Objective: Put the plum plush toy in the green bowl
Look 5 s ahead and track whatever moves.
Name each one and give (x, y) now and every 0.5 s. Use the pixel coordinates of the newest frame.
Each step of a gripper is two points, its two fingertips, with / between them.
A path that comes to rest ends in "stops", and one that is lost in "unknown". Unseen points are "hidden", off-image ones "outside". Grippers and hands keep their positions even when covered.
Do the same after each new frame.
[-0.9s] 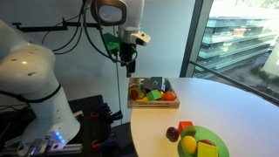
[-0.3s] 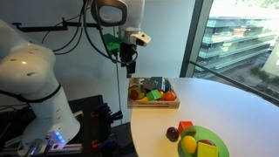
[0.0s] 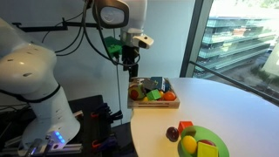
dark purple plum: (172, 134) (172, 134) (172, 134) (172, 134) (172, 134) (172, 134) (172, 134) (173, 133) (174, 133) (175, 132) (178, 124)
green bowl: (204, 146) (204, 146) (204, 146) (204, 146) (204, 146) (204, 146) (204, 146) (206, 147) (208, 148) stops
reddish toy fruit: (206, 147) (206, 147) (206, 147) (206, 147) (206, 147) (206, 147) (206, 147) (209, 148) (212, 150) (214, 151) (214, 151)
gripper: (130, 82)/(125, 72) (139, 90)/(133, 79) (147, 102)/(141, 91) (153, 117)/(148, 104) (162, 127)/(157, 112) (170, 134)/(165, 118) (175, 139)/(170, 123) (177, 142)/(171, 125) (176, 141)/(172, 130) (177, 137)/(174, 127) (180, 128)/(176, 118)

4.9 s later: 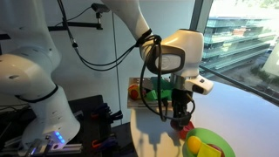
dark purple plum: (177, 124) (186, 120) (194, 125) (202, 132) (203, 136) stops
gripper: (179, 129)/(175, 119) (188, 125)/(184, 115) (198, 129)/(193, 118) (206, 137)/(200, 125) (207, 143)/(202, 131) (208, 145)/(200, 128) (206, 141)/(197, 123) (196, 131)/(188, 114) (183, 121)/(174, 105) (166, 110)/(159, 95) (154, 98)/(148, 85)

